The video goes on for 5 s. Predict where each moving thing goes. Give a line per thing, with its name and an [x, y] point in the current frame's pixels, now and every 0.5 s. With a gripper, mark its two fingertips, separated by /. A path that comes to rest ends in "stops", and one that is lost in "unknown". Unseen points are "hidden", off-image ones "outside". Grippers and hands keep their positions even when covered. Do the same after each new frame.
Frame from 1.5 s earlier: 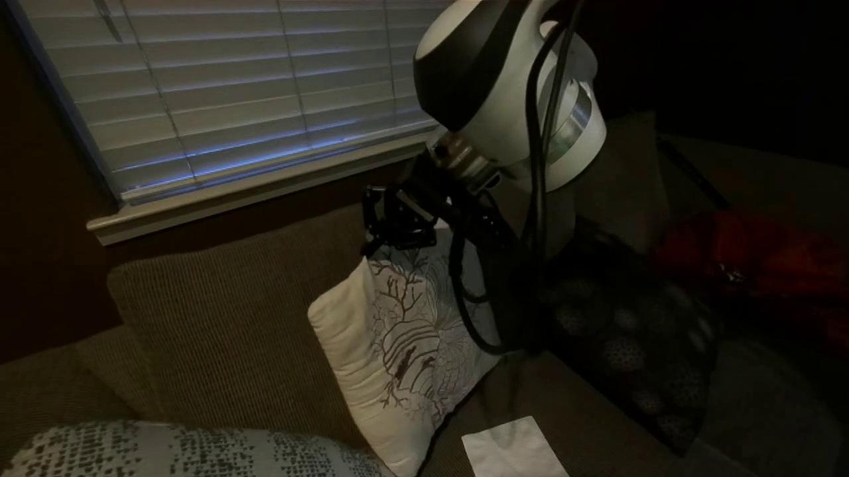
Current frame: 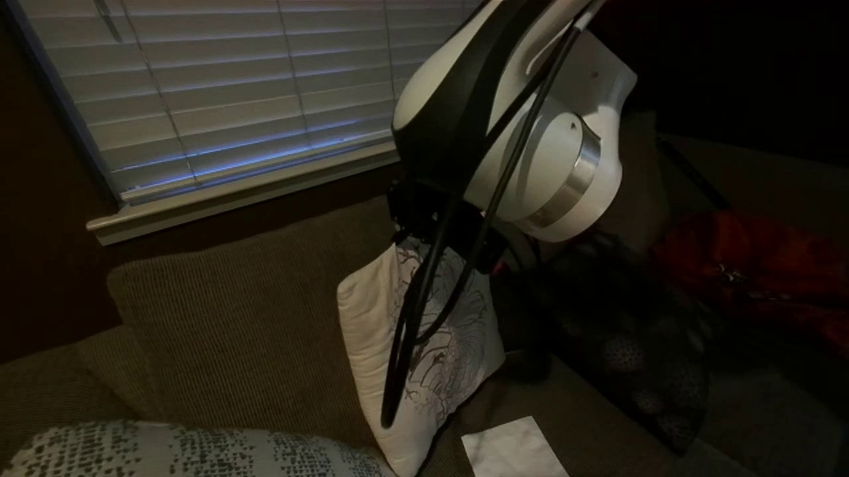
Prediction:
white pillow with coral print: [419, 343] [430, 344] [445, 347] [460, 356] [461, 366] [463, 376] [422, 375] [405, 375] stops
gripper: [396, 238]/[396, 238] [423, 236]/[423, 236] [447, 231]/[447, 231] [466, 207]/[465, 207] [480, 187]/[479, 187] [468, 193]/[459, 189] [460, 190]/[426, 176] [469, 209]/[418, 199] [483, 223]/[431, 219] [495, 221]/[442, 222] [557, 220]/[504, 230]

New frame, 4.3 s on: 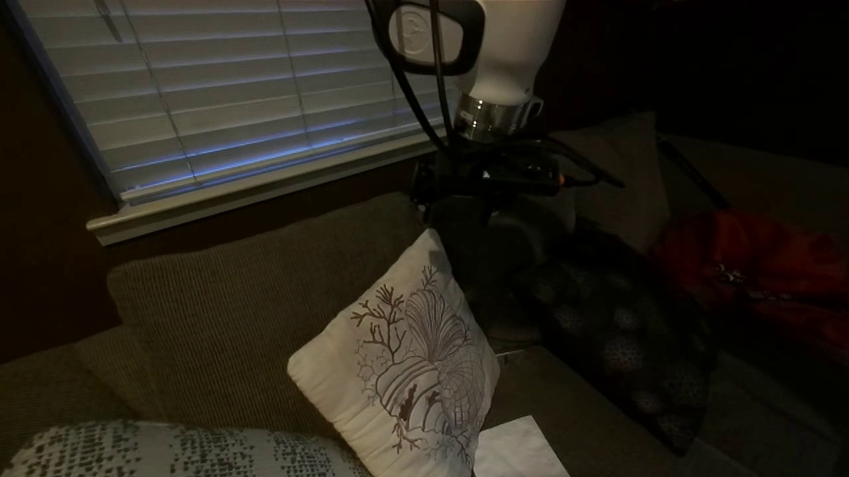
gripper: [482, 223]/[430, 220] [526, 221]/[473, 228] [575, 215]/[525, 227] [585, 225]/[542, 235] [592, 228]/[550, 238] [620, 234]/[581, 243] [616, 237]/[579, 245] [606, 249]/[570, 256] [602, 267]/[569, 273] [584, 268]/[570, 270] [565, 256]/[565, 256]

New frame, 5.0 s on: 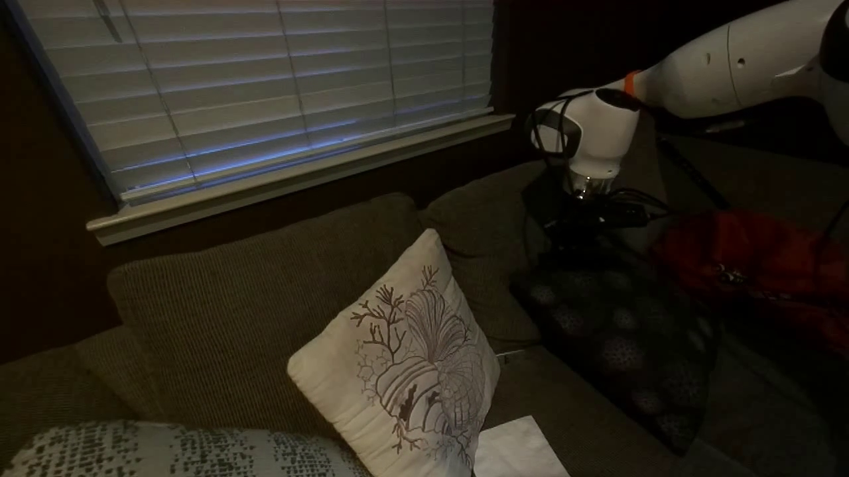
gripper: [565, 256]/[565, 256] [581, 242]/[569, 243] [566, 224]/[536, 228] [564, 228]/[529, 228] [578, 251]/[542, 248] [588, 267]/[551, 264] [588, 277]/[566, 277] [580, 273]/[577, 273] [584, 264]/[582, 264] [591, 257]/[589, 257] [600, 248]/[598, 248]

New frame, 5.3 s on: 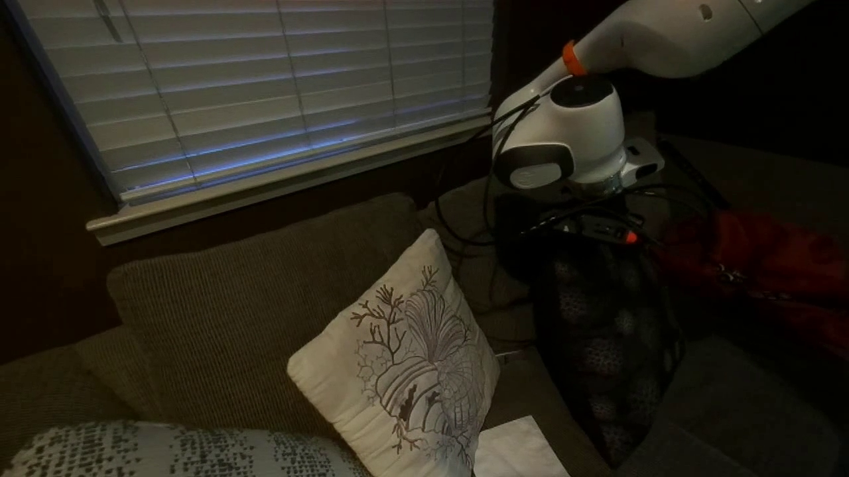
black patterned pillow: [608, 334] [614, 327] [608, 317] [601, 313] [597, 313] [593, 312] [590, 311] [586, 311] stops
gripper: [610, 242]/[607, 242] [635, 222]/[633, 222] [631, 202]/[628, 202] [627, 193]/[625, 192] [620, 206]/[618, 205] [613, 204]/[611, 203] [595, 204]/[593, 203] [593, 199]/[580, 192] [593, 182]/[559, 166] [557, 179]/[518, 165] [571, 176]/[527, 164]

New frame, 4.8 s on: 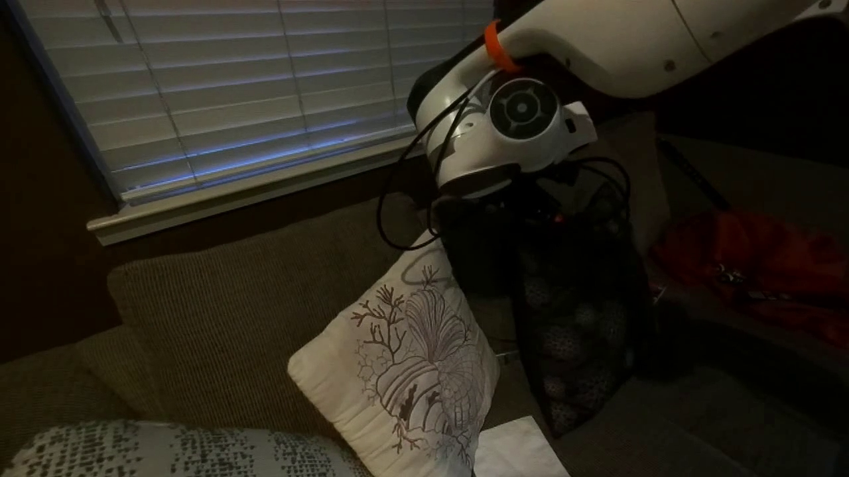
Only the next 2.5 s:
gripper: [558, 176]/[517, 163] [584, 176]/[537, 169] [609, 187]/[557, 181] [651, 211]/[592, 210] [675, 222]/[613, 227] [674, 222]/[613, 227]

